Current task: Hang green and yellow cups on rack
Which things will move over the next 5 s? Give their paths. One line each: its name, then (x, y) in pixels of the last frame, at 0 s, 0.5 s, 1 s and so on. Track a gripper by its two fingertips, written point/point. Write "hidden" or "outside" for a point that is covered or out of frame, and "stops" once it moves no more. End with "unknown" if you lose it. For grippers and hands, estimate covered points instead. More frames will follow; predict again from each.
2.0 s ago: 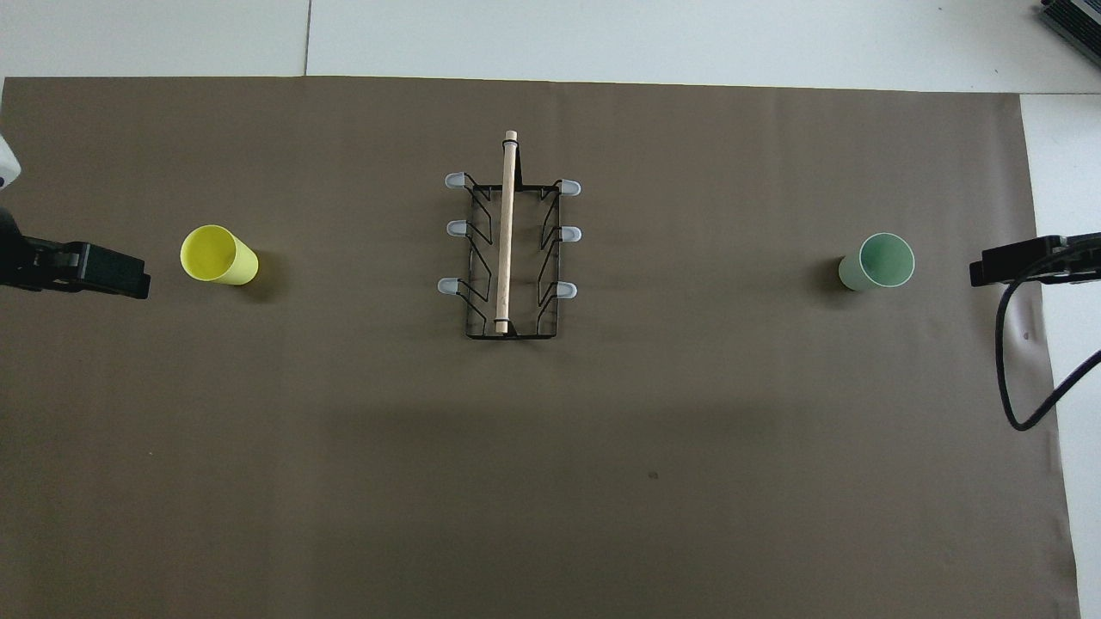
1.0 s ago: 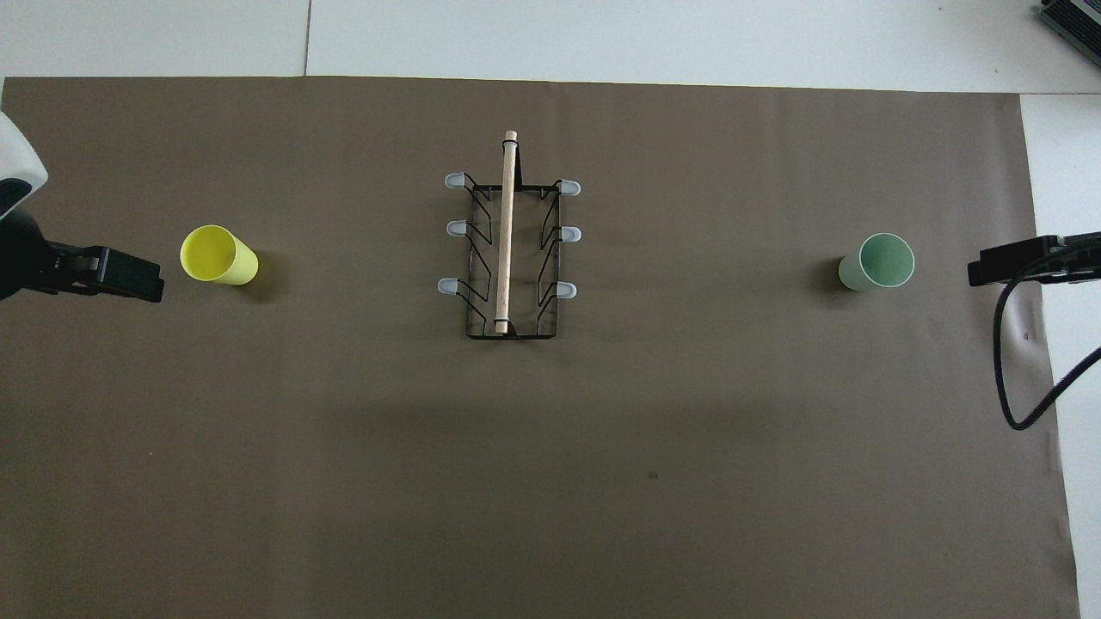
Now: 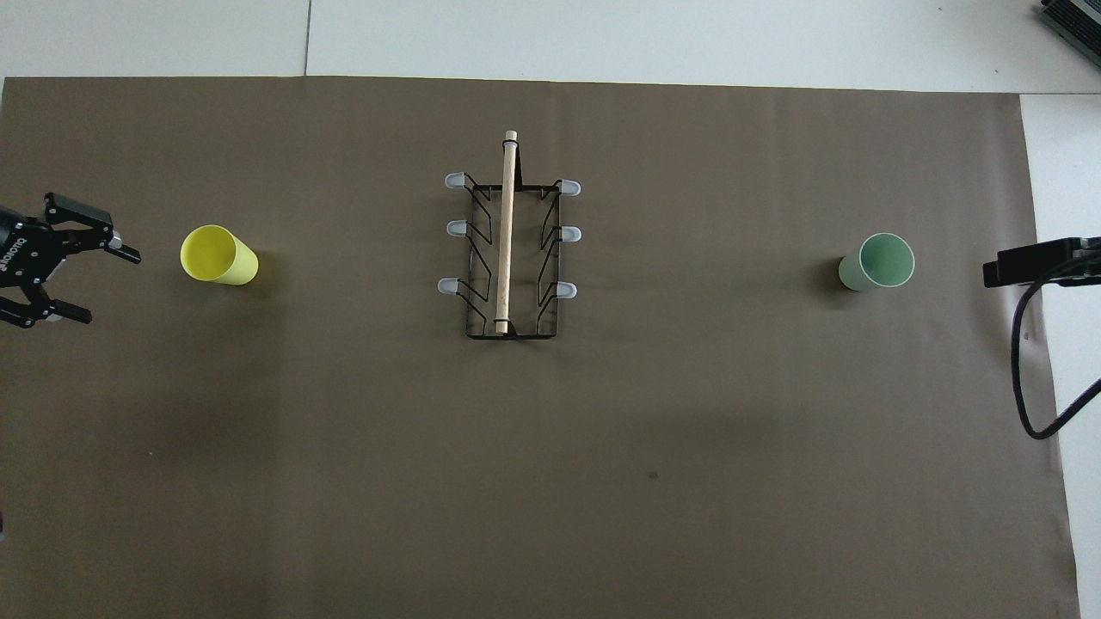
green cup: (877, 263) (877, 263) (877, 263) (877, 263) (877, 263) (877, 263) (877, 263) (885, 263) (907, 266) (915, 255) (906, 239)
robot's left gripper: (135, 260)/(87, 314) (129, 243)/(130, 308) (149, 257)/(174, 311) (160, 250)/(192, 301) (183, 252)/(215, 302) (195, 246)/(229, 295) (205, 240)/(241, 288) (215, 240)/(251, 287) (222, 235)/(259, 282) (229, 231)/(263, 271) (232, 230)/(260, 262)
robot's right gripper: (1088, 273)/(993, 275) (1045, 259)/(955, 284) (976, 219)/(912, 274) (876, 189)/(854, 260) (834, 223)/(845, 285) (804, 249)/(827, 303) (840, 244)/(866, 296) (868, 238)/(890, 293) (890, 236)/(911, 285) (900, 230)/(916, 268) (888, 215)/(900, 254)

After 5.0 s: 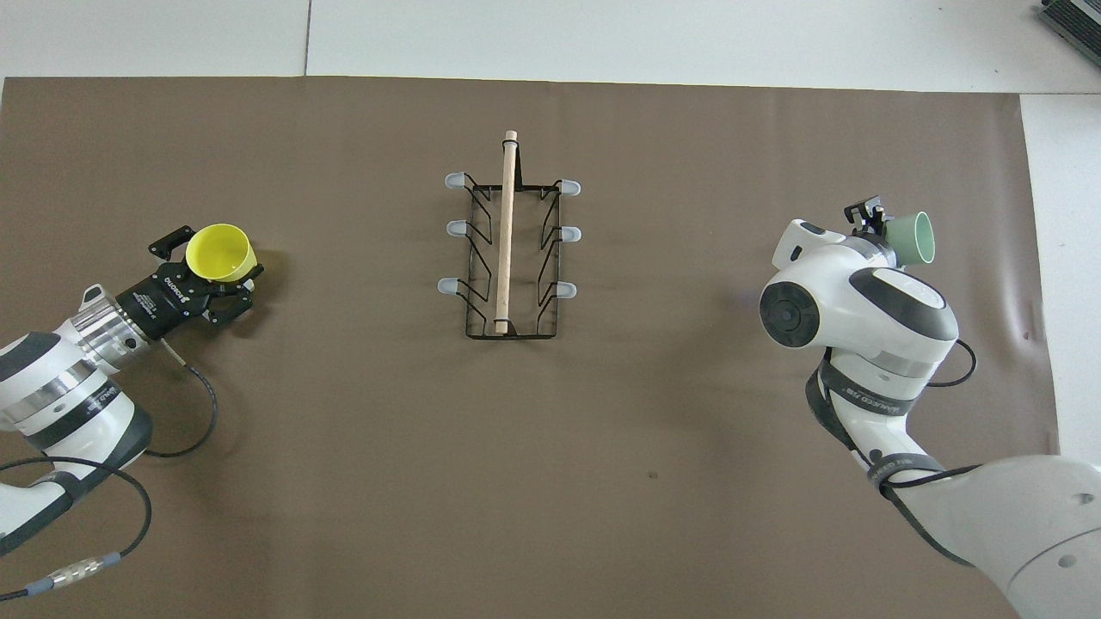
yellow cup: (222, 254) (170, 240) (115, 226) (33, 220) (3, 211) (2, 209) (17, 216) (41, 227) (43, 232) hidden hidden
green cup: (907, 239) (841, 249) (777, 256) (726, 238) (678, 220) (657, 205) (611, 212) (568, 249) (568, 272) (565, 287) (561, 295)
robot's left gripper: (232, 230)/(260, 262) (194, 208)/(218, 245) (131, 199)/(148, 243) (42, 188)/(44, 237) outside outside (1, 180)/outside (26, 193)/outside (28, 199)/outside (45, 192)/(4, 237) (80, 198)/(47, 246)
robot's right gripper: (889, 216)/(901, 254) (853, 223)/(855, 266) (786, 234)/(775, 277) (728, 220)/(705, 261) (672, 210)/(646, 248) (648, 184)/(623, 222) (597, 194)/(566, 227) (559, 228)/(529, 259) (556, 253)/(525, 283) (563, 267)/(532, 297) (556, 271)/(526, 300)

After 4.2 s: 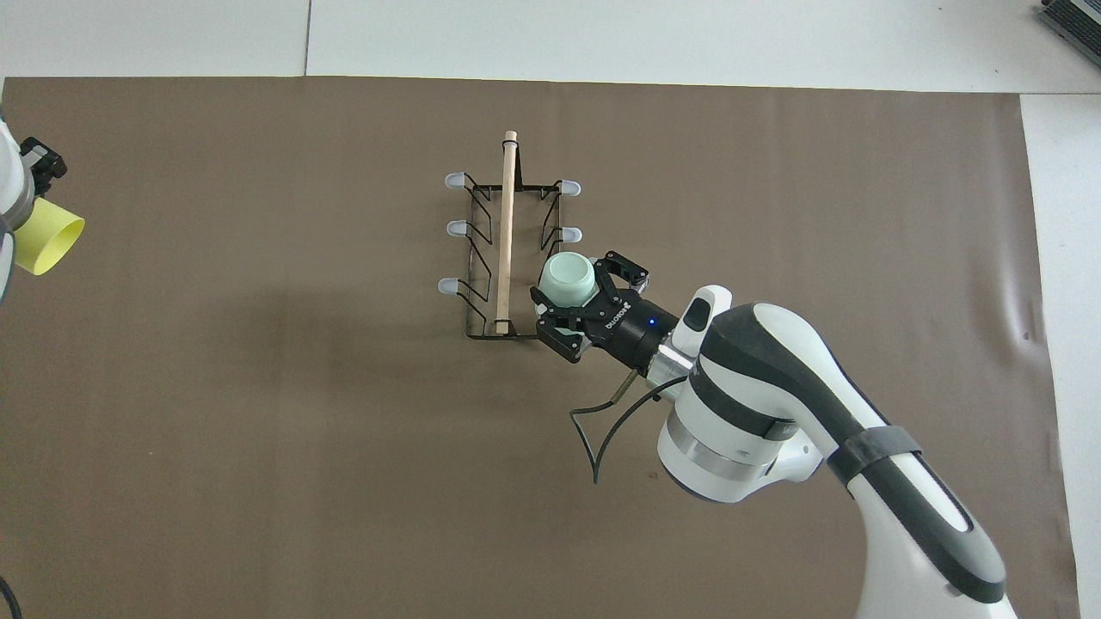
yellow cup: (43, 234) hidden hidden hidden hidden hidden hidden (377, 270) (388, 272) (413, 279) (427, 289)
green cup: (568, 284) (563, 291) (558, 299) (554, 306) (554, 300) (555, 299) (556, 303) hidden hidden hidden hidden
robot's left gripper: (27, 198)/outside (67, 195)/(29, 241) (89, 201)/(59, 250) (100, 199)/(76, 251) (123, 201)/(103, 254) (186, 207)/(170, 256) (274, 223)/(261, 272) (356, 246)/(343, 294) (377, 251)/(364, 298) (409, 256)/(394, 302) (420, 269)/(406, 313)
robot's right gripper: (562, 261)/(531, 291) (560, 269)/(530, 299) (553, 274)/(524, 303) (560, 273)/(516, 316) (568, 239)/(519, 286) (629, 191)/(587, 249) (689, 167)/(663, 237) (758, 184)/(751, 257) (836, 212)/(836, 290) (870, 246)/(859, 321) (898, 295)/(857, 352)

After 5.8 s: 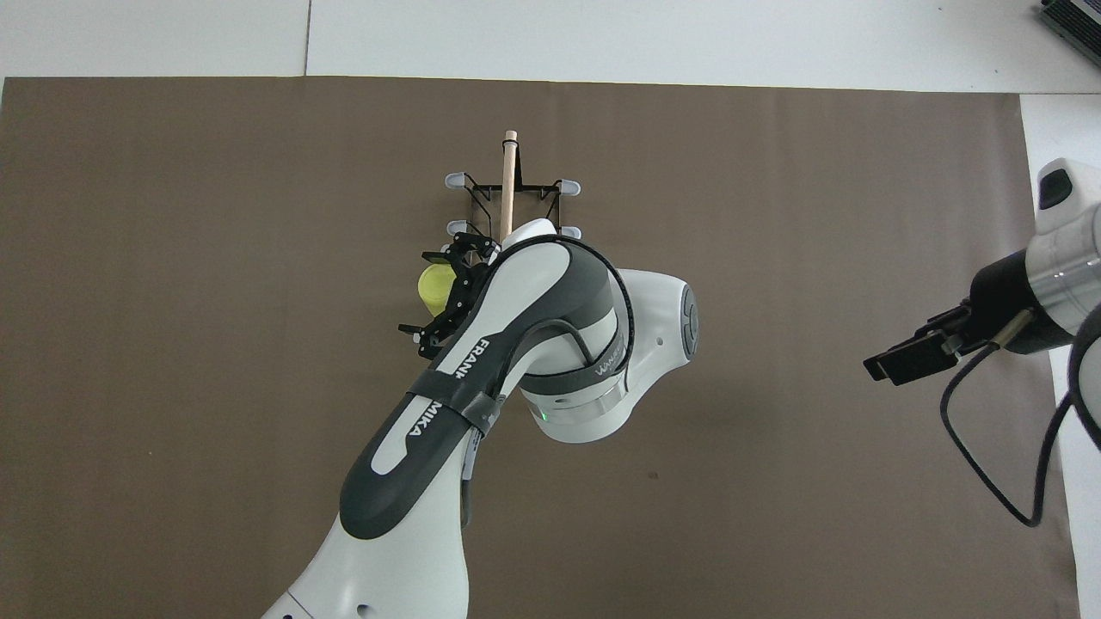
robot's left gripper: (427, 259)/(406, 326) (394, 225)/(372, 296) (273, 162)/(243, 241) (215, 125)/(168, 194) (201, 144)/(127, 181) (188, 214)/(102, 219) (143, 291)/(46, 295) (129, 297)/(30, 299) (145, 306)/(51, 297) (145, 308)/(48, 306) (122, 293)/(20, 293)
robot's right gripper: (937, 329)/(876, 367) (954, 309)/(874, 337) (984, 291)/(904, 313) (980, 288)/(899, 309) (981, 285)/(898, 303) (985, 284)/(902, 301) (991, 282)/(906, 295) (1008, 268)/(919, 282) stops

